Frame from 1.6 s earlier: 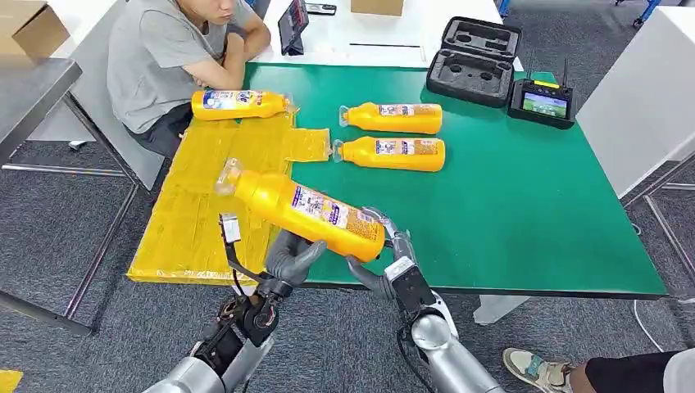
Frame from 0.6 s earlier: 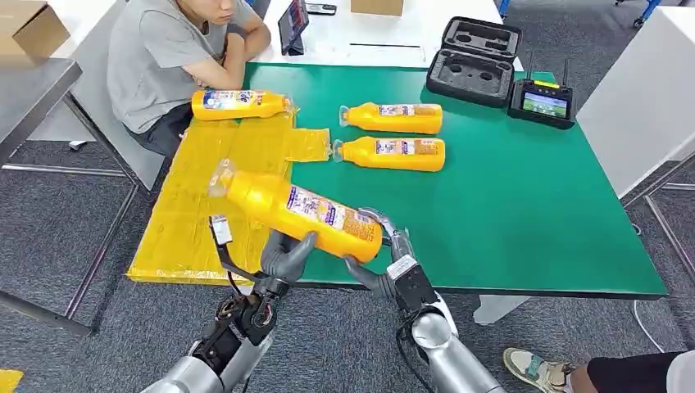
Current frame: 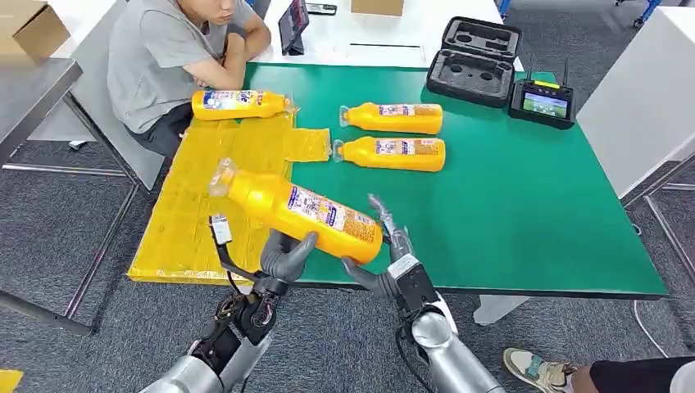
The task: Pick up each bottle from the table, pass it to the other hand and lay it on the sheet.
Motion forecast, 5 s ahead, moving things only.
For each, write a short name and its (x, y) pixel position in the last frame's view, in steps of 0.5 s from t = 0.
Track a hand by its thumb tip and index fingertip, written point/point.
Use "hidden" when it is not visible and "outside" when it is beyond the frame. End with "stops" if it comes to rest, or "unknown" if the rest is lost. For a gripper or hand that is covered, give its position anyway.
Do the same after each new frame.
orange detergent bottle: (301, 214) (302, 213) (302, 211) (293, 205) (270, 196) (251, 198) (234, 204) (230, 212) (236, 210) stops
left robot hand: (315, 233)/(290, 199) (318, 235)/(290, 197) (321, 237)/(290, 195) (302, 230)/(280, 183) (265, 218)/(263, 168) (249, 217)/(254, 175) (238, 222)/(242, 185) (235, 230)/(240, 192) (242, 230)/(249, 185) (259, 243)/(267, 192) (295, 276)/(311, 214)
right robot hand: (344, 259)/(370, 195) (351, 263)/(382, 198) (357, 266)/(393, 200) (363, 268)/(403, 203) (365, 267)/(407, 205) (363, 265)/(405, 204) (362, 263)/(404, 202) (362, 261)/(404, 200) (363, 259)/(405, 199) (365, 261)/(407, 200) (370, 265)/(411, 205)
human hand on the left: (228, 38)/(238, 31) (228, 38)/(238, 31) (228, 38)/(238, 31) (228, 38)/(238, 31) (228, 38)/(238, 31) (228, 38)/(238, 31) (228, 38)/(238, 31) (228, 38)/(238, 31) (228, 38)/(238, 31) (229, 36)/(239, 32) (240, 31)/(250, 42)

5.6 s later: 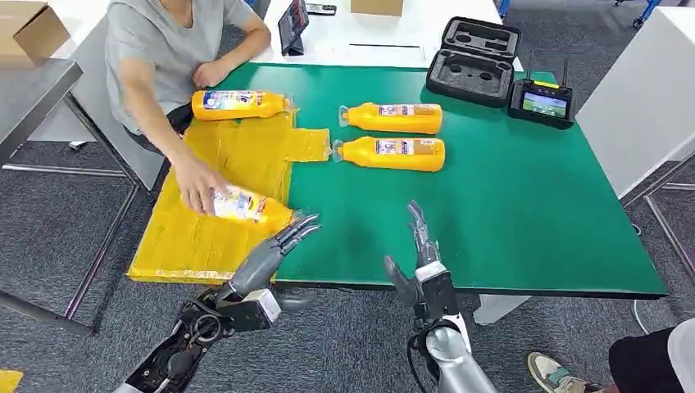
orange detergent bottle: (237, 205) (237, 127) stops
orange detergent bottle: (392, 153) (392, 153) (389, 184) (386, 216) (384, 235) stops
left robot hand: (313, 300)/(320, 226) (321, 301)/(320, 225) (324, 299)/(323, 222) (326, 298)/(326, 220) (327, 298)/(328, 218) (328, 299)/(329, 218) (329, 299)/(330, 218) (329, 301)/(330, 219) (330, 301)/(331, 220) stops
right robot hand: (388, 257)/(412, 202) (421, 240)/(456, 191) (407, 250)/(438, 199) (393, 260)/(419, 207) (387, 263)/(408, 208) (393, 256)/(406, 200) (401, 253)/(410, 195) (404, 254)/(412, 201) (404, 255)/(413, 206) stops
human hand on the left: (229, 192)/(212, 214) (239, 104)/(244, 125) (243, 110)/(247, 130) (247, 116)/(249, 136) (241, 95)/(244, 112) (220, 35)/(228, 45) (228, 38)/(238, 35) stops

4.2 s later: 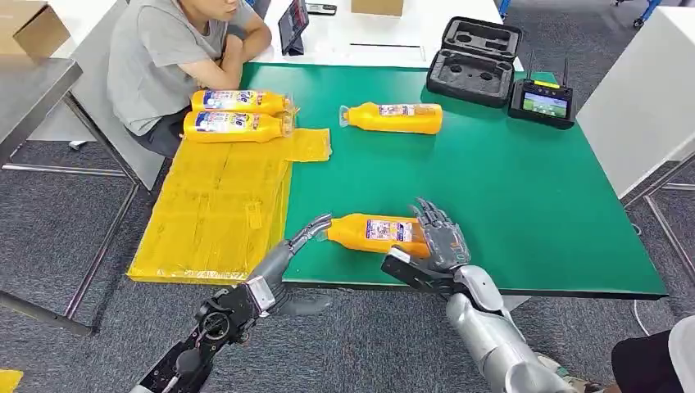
orange detergent bottle: (384, 235) (384, 234) (384, 234) (384, 233) (389, 221) (394, 208) (410, 186) (407, 181) (382, 192) (353, 205) (321, 212)
left robot hand: (331, 301)/(331, 220) (334, 300)/(334, 220) (336, 300)/(336, 220) (339, 300)/(339, 220) (337, 296)/(335, 216) (335, 293)/(332, 212) (319, 259)/(294, 192) (313, 253)/(287, 195) (323, 256)/(300, 205) (336, 261)/(314, 216) (339, 257)/(317, 207)
right robot hand: (404, 255)/(413, 206) (406, 254)/(414, 207) (408, 254)/(416, 208) (410, 253)/(418, 208) (415, 249)/(423, 206) (419, 246)/(428, 204) (419, 233)/(441, 193) (410, 232)/(439, 192) (391, 242)/(415, 198) (369, 255)/(387, 206) (345, 263)/(359, 210)

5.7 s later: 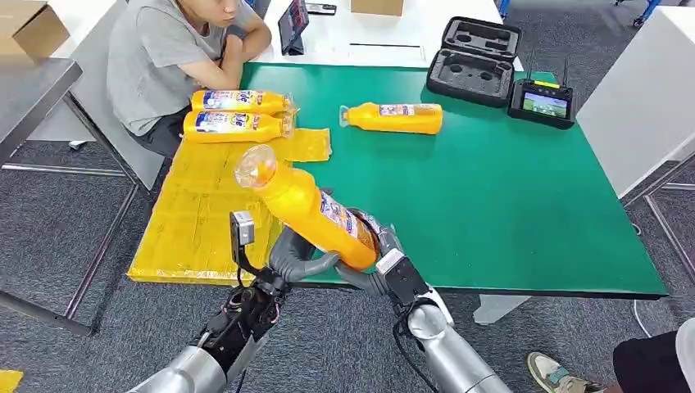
orange detergent bottle: (312, 213) (307, 215) (302, 218) (302, 215) (308, 210) (297, 206) (274, 201) (250, 195) (242, 197) (243, 203) (244, 208)
left robot hand: (338, 255)/(316, 202) (334, 256)/(309, 205) (330, 257)/(302, 207) (331, 255)/(302, 205) (333, 250)/(302, 202) (312, 241)/(287, 195) (276, 229)/(261, 185) (240, 217)/(236, 174) (228, 215)/(228, 173) (231, 220)/(232, 179) (234, 226)/(236, 184)
right robot hand: (337, 264)/(351, 210) (333, 266)/(347, 213) (330, 267)/(343, 216) (338, 272)/(356, 216) (357, 270)/(370, 219) (367, 268)/(372, 223) (370, 268)/(372, 224) (372, 269)/(372, 226) (373, 268)/(372, 226) stops

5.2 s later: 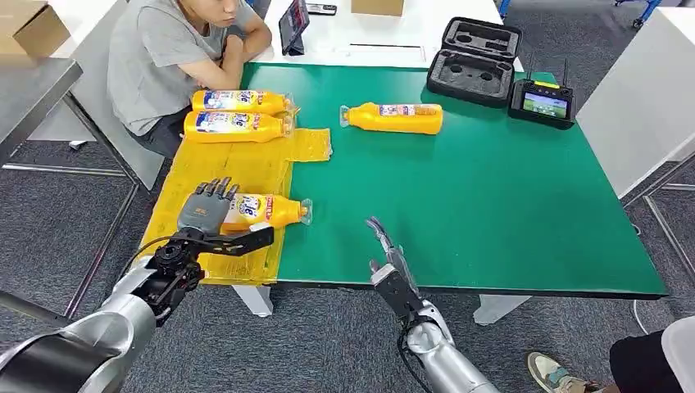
orange detergent bottle: (244, 211) (244, 211) (244, 211) (244, 211) (244, 211) (228, 188) (224, 152) stops
orange detergent bottle: (393, 117) (393, 117) (393, 117) (399, 119) (389, 232) stops
left robot hand: (236, 228)/(238, 186) (264, 244)/(274, 191) (281, 251)/(280, 193) (287, 258)/(258, 198) (289, 265)/(261, 201) (296, 274)/(273, 205) (303, 279)/(280, 211) (317, 275)/(299, 203) (320, 271)/(301, 200) (324, 270)/(304, 198) (327, 274)/(311, 200)
right robot hand: (372, 262)/(369, 220) (382, 264)/(380, 221) (394, 262)/(395, 214) (412, 262)/(414, 205) (430, 278)/(456, 198) (433, 278)/(465, 195) (403, 262)/(425, 192) (421, 230)/(441, 179) (419, 228)/(437, 180) (416, 233)/(431, 189) (415, 249)/(421, 204)
human hand on the left: (228, 39)/(238, 34) (228, 39)/(238, 34) (248, 22)/(261, 28) (371, 107)/(364, 130) (349, 220)/(343, 244) (257, 180)/(244, 210) (242, 42)/(248, 64) (227, 38)/(237, 35) stops

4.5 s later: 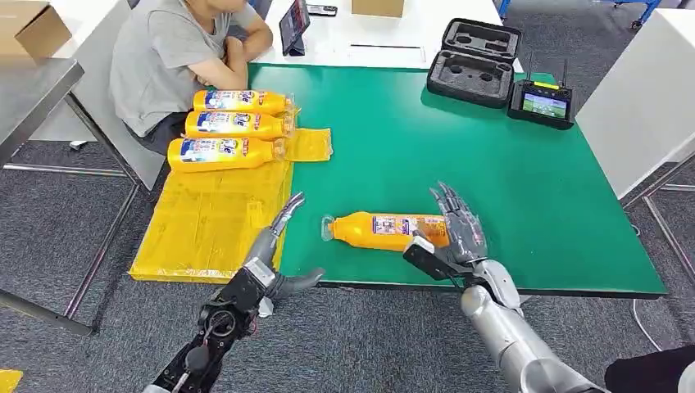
left robot hand: (324, 270)/(304, 198) (327, 274)/(311, 200) (329, 274)/(313, 199) (332, 274)/(315, 199) (333, 274)/(317, 199) stops
right robot hand: (416, 233)/(431, 189) (415, 249)/(421, 204) (416, 249)/(424, 204) (418, 249)/(427, 205) (420, 250)/(430, 205) (423, 249)/(434, 207) (424, 249)/(436, 206) (414, 242)/(430, 200) (406, 238)/(422, 196) (401, 237)/(412, 192) (397, 238)/(407, 193)

